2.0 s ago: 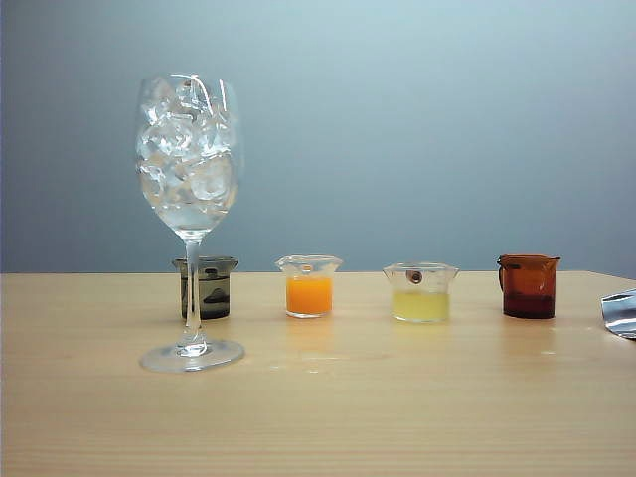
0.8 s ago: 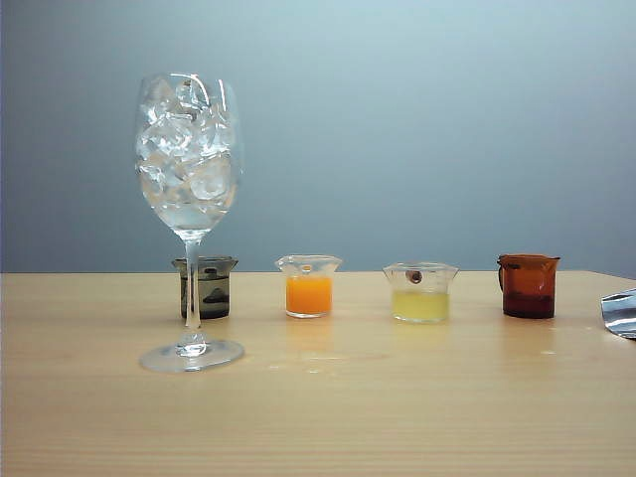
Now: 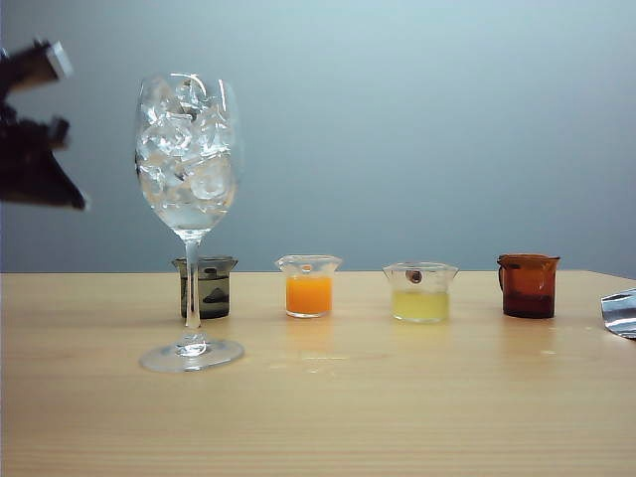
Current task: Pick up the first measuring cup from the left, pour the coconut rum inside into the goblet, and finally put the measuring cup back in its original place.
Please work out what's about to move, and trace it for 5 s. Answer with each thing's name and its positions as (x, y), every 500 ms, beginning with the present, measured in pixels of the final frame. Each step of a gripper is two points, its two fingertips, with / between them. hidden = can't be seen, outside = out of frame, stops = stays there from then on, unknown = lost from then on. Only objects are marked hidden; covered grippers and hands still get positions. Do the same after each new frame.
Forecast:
robot's left gripper: (77, 193)/(80, 193) (103, 250)/(116, 249) (98, 284)/(149, 278) (134, 288)/(182, 285) (141, 286)/(189, 282) (159, 276)/(208, 273) (146, 282)/(201, 277) (169, 280)/(227, 273) (172, 287)/(229, 280) (183, 291)/(240, 284) (186, 285)/(243, 279)

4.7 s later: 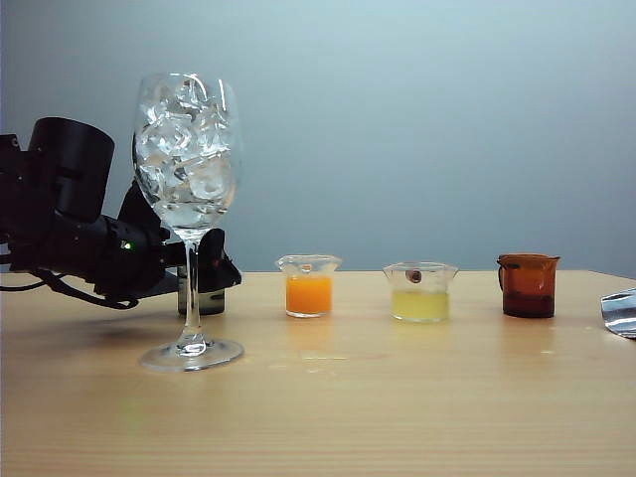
smoky gray measuring cup: (202, 284) (202, 284) (201, 284) (200, 284) (197, 284) (198, 284) (198, 283) (198, 275) (194, 260) (177, 230) (161, 183)
robot's left gripper: (186, 285)/(242, 278) (186, 296)/(242, 291) (180, 300)/(239, 292) (167, 298)/(230, 292) (192, 282)/(254, 276) (181, 290)/(245, 283) (187, 294)/(242, 287) (197, 291)/(232, 286) (196, 267)/(230, 265) (181, 242)/(215, 243) (166, 195)/(200, 197)

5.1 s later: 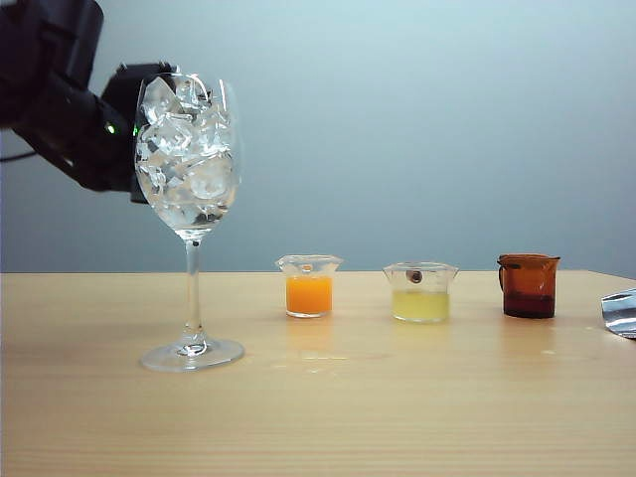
smoky gray measuring cup: (156, 173) (105, 94) (93, 42) (101, 5) (88, 13) (87, 44) (96, 71) (105, 74) (119, 71) stops
robot's left gripper: (163, 186)/(197, 188) (112, 113)/(148, 113) (81, 16)/(115, 8) (116, 12)/outside (90, 18)/(127, 15) (100, 55)/(135, 57) (107, 77)/(142, 83) (110, 80)/(144, 87) (129, 79)/(162, 86) (133, 77)/(165, 85) (135, 74)/(164, 86)

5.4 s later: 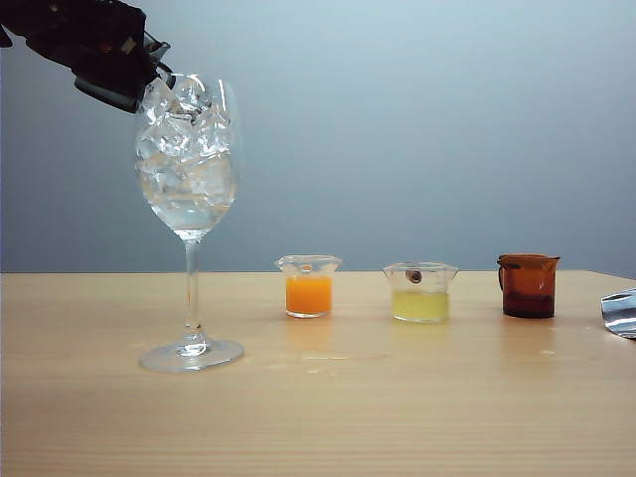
smoky gray measuring cup: (121, 72) (128, 68) (134, 62) (134, 58) (143, 55) (155, 53) (154, 51) (153, 51) (156, 48) (160, 45) (162, 42)
robot's left gripper: (136, 73)/(164, 87) (153, 65)/(178, 83) (148, 64)/(171, 85) (151, 55)/(171, 81) (154, 57)/(170, 86) (167, 54)/(181, 88) (173, 51)/(185, 87) (174, 52)/(184, 89) (175, 54)/(180, 93) (188, 45)/(191, 86) (187, 44)/(187, 87)

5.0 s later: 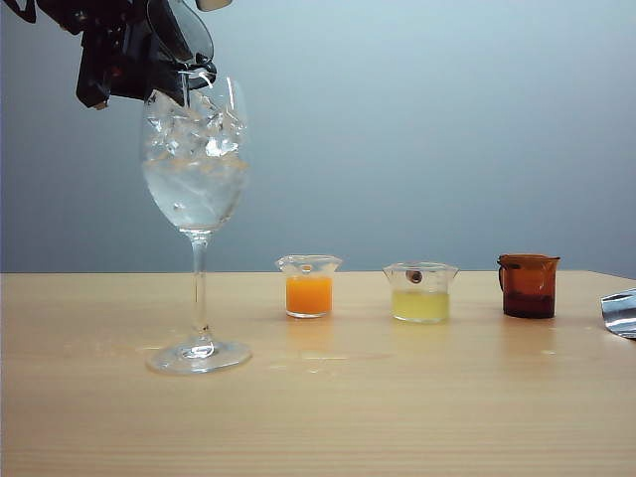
smoky gray measuring cup: (162, 42) (158, 40) (158, 38) (164, 36) (165, 34) (166, 33) (167, 31) (169, 27) (164, 0) hidden (54, 21)
robot's left gripper: (187, 44)/(187, 87) (183, 38)/(182, 82) (184, 37)/(179, 82) (194, 31)/(185, 78) (195, 24)/(183, 72) (196, 23)/(181, 72) (198, 17)/(180, 66) (196, 16)/(184, 65) outside/(194, 25) outside (70, 27)/(100, 32)

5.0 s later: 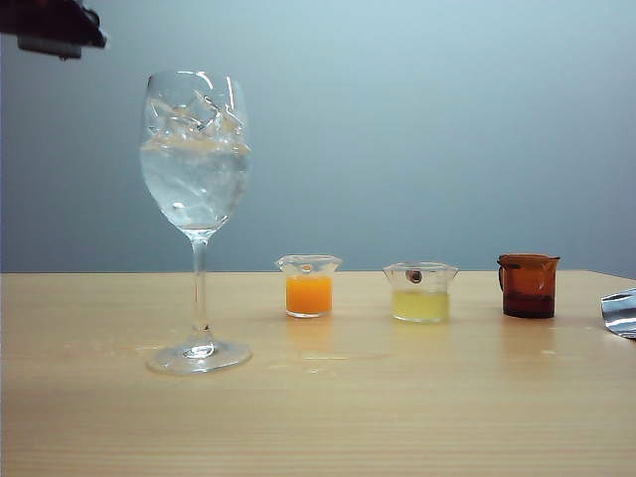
smoky gray measuring cup: (53, 19) (97, 98) (129, 187) (156, 242) (186, 263) (201, 268) (201, 275) (203, 284) stops
robot's left gripper: (70, 26)/(100, 30) (111, 108)/(139, 108) (145, 199)/(170, 198) (174, 250)/(198, 251) (207, 268)/(231, 269) (213, 277)/(237, 278) (210, 277)/(242, 279) (201, 275)/(242, 274) (135, 283)/(183, 286) (84, 156)/(86, 156) outside

